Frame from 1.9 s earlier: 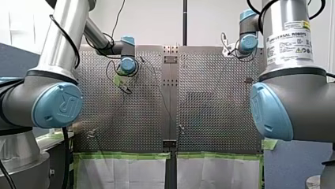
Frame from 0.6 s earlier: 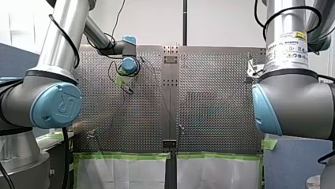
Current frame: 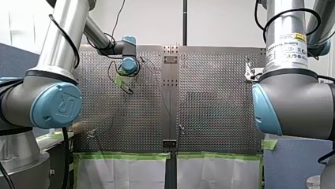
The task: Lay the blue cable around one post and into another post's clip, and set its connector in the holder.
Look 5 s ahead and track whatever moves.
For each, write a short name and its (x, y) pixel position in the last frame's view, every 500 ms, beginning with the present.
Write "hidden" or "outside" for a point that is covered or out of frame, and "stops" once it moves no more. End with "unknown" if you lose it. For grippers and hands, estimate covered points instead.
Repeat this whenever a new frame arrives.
robot's right gripper: (254, 77) (249, 78) (245, 79) (253, 80) (255, 81) (251, 81) stops

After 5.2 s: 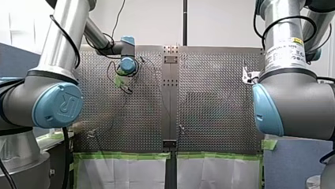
robot's left gripper: (132, 70) (131, 71) (128, 70) (132, 71) (130, 69) (132, 69) (132, 67) (133, 65) (129, 48) (129, 29) (129, 39)

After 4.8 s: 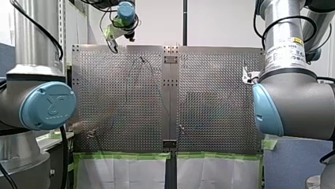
robot's left gripper: (129, 35) (129, 40) (129, 40) (128, 39) (128, 39) (132, 37) (134, 37) (134, 37) (134, 37) (139, 45) (146, 63)

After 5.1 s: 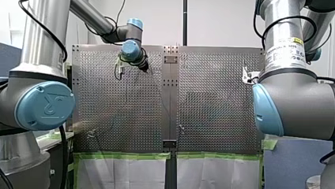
robot's left gripper: (146, 67) (144, 77) (141, 85) (138, 92) (135, 99) (133, 110) (134, 113) (136, 106) (131, 110) stops

